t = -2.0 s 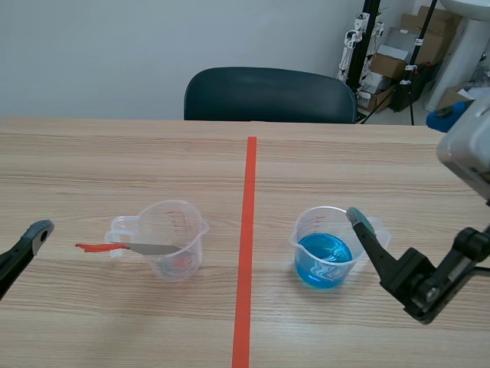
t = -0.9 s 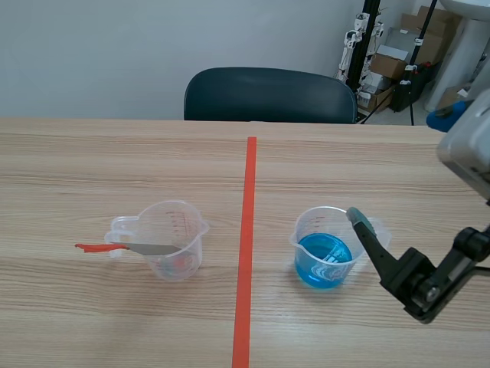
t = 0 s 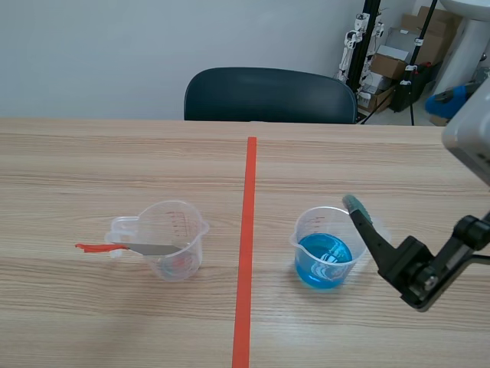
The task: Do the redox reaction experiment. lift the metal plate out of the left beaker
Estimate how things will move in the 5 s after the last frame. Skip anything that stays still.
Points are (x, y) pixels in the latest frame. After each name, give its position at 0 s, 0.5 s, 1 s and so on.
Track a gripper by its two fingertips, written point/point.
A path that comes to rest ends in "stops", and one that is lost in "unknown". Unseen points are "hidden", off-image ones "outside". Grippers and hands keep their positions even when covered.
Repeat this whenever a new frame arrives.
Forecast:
robot's left gripper: outside outside outside outside outside (56, 347)/outside (55, 324)/(113, 363) (56, 317)/(115, 356) (58, 312)/(117, 351) stops
robot's right gripper: (358, 197)/(440, 108) (355, 175)/(443, 80) (326, 192)/(395, 87) (285, 212)/(336, 122) (230, 251)/(262, 165) (184, 270)/(210, 188) (147, 275)/(172, 191) (138, 286)/(160, 206) (129, 273)/(146, 212) (134, 258)/(143, 227) (135, 261)/(143, 229)

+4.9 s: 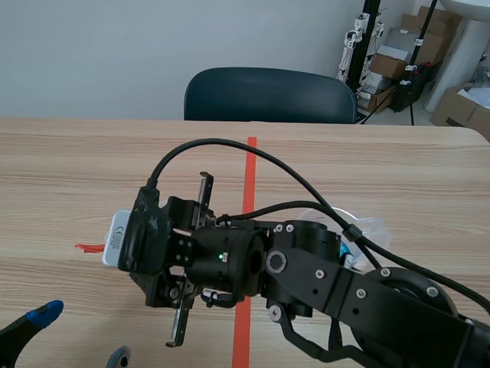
metal plate with red tab: (145, 248) (145, 248) (148, 243) (153, 230) (154, 220) (150, 203) (155, 202) (148, 180) (141, 157) (141, 129) (143, 114)
robot's right gripper: (135, 260)/(143, 228) (135, 254)/(139, 238) (130, 244)/(131, 242) (148, 210)/(149, 208) (155, 205)/(156, 204) (145, 177)/(146, 176) (151, 184)/(153, 182) (161, 176)/(162, 174) (133, 129)/(135, 127) (138, 86)/(140, 86) (137, 58)/(139, 57)

